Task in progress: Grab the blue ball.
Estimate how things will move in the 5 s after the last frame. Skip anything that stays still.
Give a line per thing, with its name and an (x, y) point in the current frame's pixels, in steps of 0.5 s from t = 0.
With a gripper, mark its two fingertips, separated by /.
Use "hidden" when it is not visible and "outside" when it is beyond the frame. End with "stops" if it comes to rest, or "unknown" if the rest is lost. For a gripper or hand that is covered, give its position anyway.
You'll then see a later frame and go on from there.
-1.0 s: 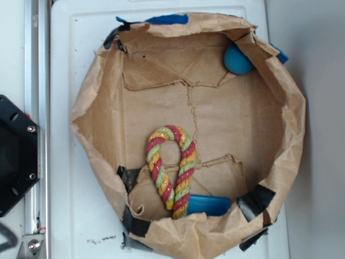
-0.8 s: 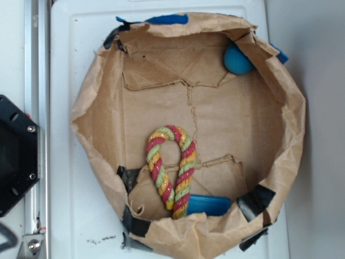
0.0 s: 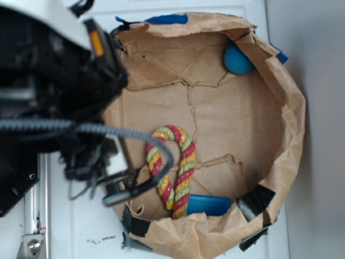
robot's right gripper: (96, 88)/(115, 165) (106, 84)/(130, 156) (123, 89)/(147, 156) (145, 110)/(168, 166) (163, 93)/(185, 143) (204, 84)/(228, 132) (212, 82)/(235, 126) (200, 82)/(220, 126) (194, 81)/(215, 124) (199, 75)/(223, 117) (205, 77)/(228, 119)

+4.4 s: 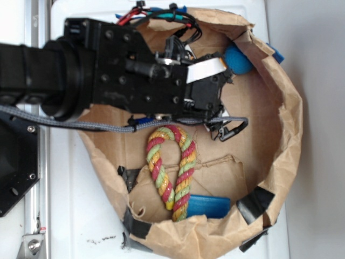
blue ball: (239, 59) (239, 59) (239, 59) (239, 59) (239, 59) hidden hidden hidden hidden hidden (201, 99)
robot's right gripper: (198, 77)/(220, 119) (203, 77)/(225, 118) (208, 71)/(232, 112) (207, 63)/(233, 102) (214, 60)/(241, 99) (221, 51)/(248, 88) (223, 46)/(250, 82) (229, 56)/(250, 85) (233, 62)/(247, 81) (231, 66)/(243, 82) (205, 87)/(214, 105)

